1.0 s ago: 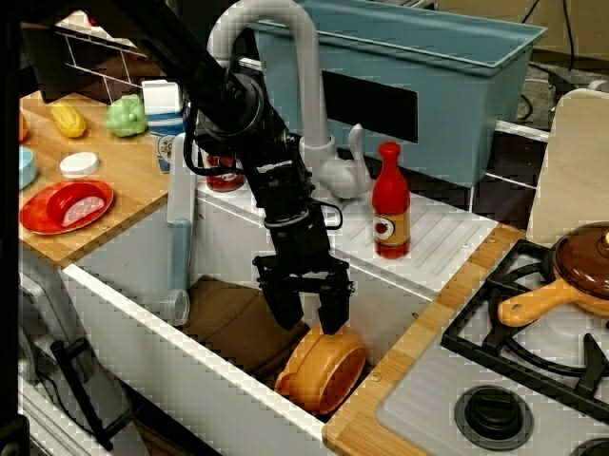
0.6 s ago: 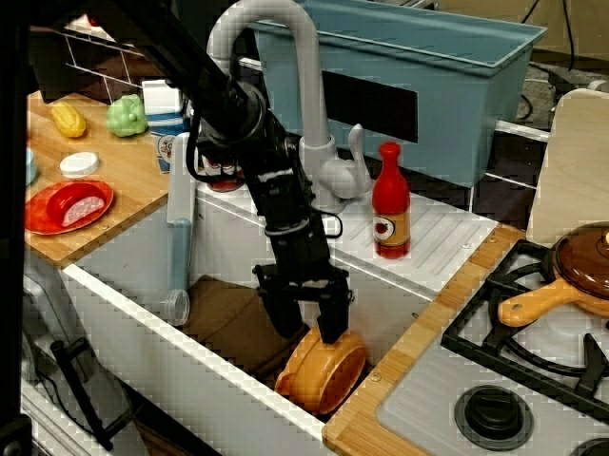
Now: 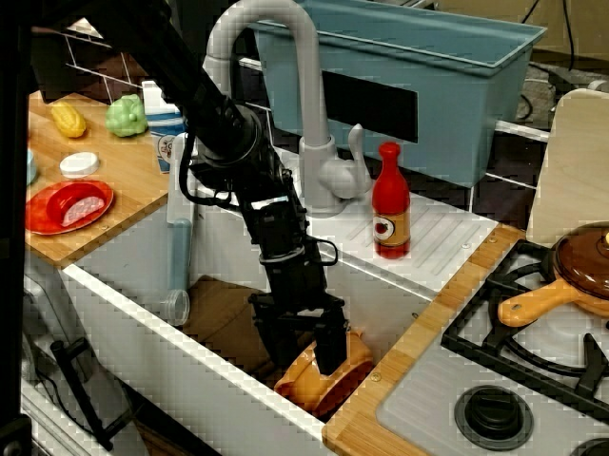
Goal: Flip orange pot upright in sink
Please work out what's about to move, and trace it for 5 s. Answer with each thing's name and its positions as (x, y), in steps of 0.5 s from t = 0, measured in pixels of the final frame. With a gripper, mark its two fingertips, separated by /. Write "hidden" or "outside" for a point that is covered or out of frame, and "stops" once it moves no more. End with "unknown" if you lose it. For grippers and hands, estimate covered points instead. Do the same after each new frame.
orange pot: (324, 371) (314, 362) (303, 354) (299, 351) (300, 347) (305, 345) (323, 364) stops
black robot gripper: (285, 366)/(328, 372) (289, 377)/(322, 382) (298, 385)/(317, 387) (296, 392)/(312, 396) (285, 397)/(306, 407) (283, 383)/(309, 393) (261, 374)/(309, 389) stops

